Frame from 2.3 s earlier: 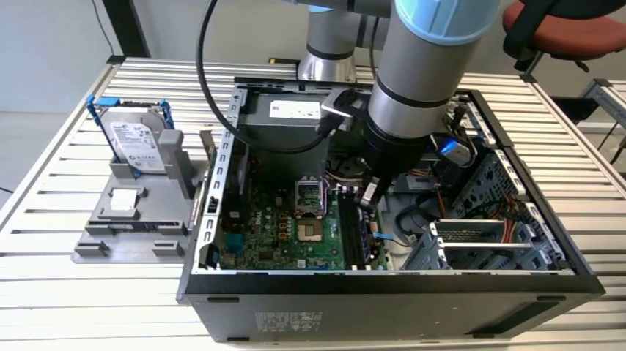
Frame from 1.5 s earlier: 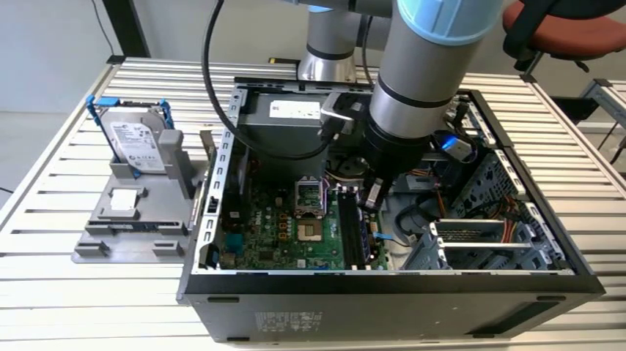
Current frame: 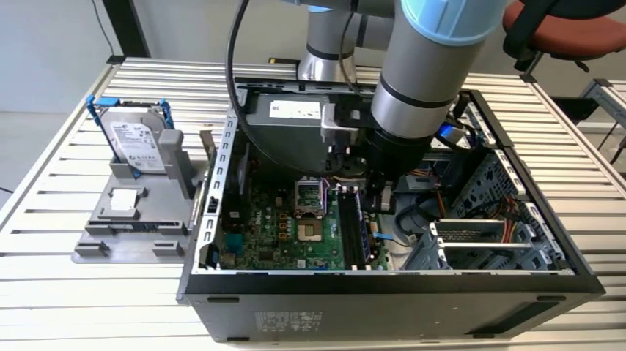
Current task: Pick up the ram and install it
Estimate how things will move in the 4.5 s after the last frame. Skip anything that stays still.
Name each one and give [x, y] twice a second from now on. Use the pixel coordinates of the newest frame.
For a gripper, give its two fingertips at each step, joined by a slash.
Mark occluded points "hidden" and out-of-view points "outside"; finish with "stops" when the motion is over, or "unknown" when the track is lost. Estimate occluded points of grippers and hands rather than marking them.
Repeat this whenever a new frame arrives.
gripper: [367, 209]/[367, 209] [367, 209]/[367, 209] [367, 209]/[367, 209] [366, 211]/[366, 211] [365, 215]/[365, 215] [363, 218]/[363, 218] [362, 221]/[362, 221] [364, 216]/[364, 216] [367, 208]/[367, 208] [370, 199]/[370, 199]

